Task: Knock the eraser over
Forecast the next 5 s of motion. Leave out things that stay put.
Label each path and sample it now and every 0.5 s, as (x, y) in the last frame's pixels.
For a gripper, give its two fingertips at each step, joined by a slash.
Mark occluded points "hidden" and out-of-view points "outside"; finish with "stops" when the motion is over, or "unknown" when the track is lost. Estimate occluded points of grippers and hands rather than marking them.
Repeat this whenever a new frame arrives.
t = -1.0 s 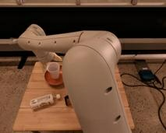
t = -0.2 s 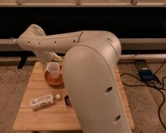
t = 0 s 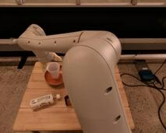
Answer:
black rectangular eraser: (69, 100) (69, 100) (69, 100) (69, 100) (69, 100) (69, 100) (69, 100) (69, 100) (69, 100) (68, 98) (66, 94)
robot's right gripper: (45, 72)/(60, 61) (45, 72)/(60, 61) (45, 72)/(60, 61) (48, 79)/(64, 67) (46, 92)/(63, 79) (47, 101)/(66, 90) (48, 106)/(68, 98) (45, 111)/(66, 103) (47, 111)/(68, 105) (46, 107)/(66, 100) (48, 99)/(67, 91)

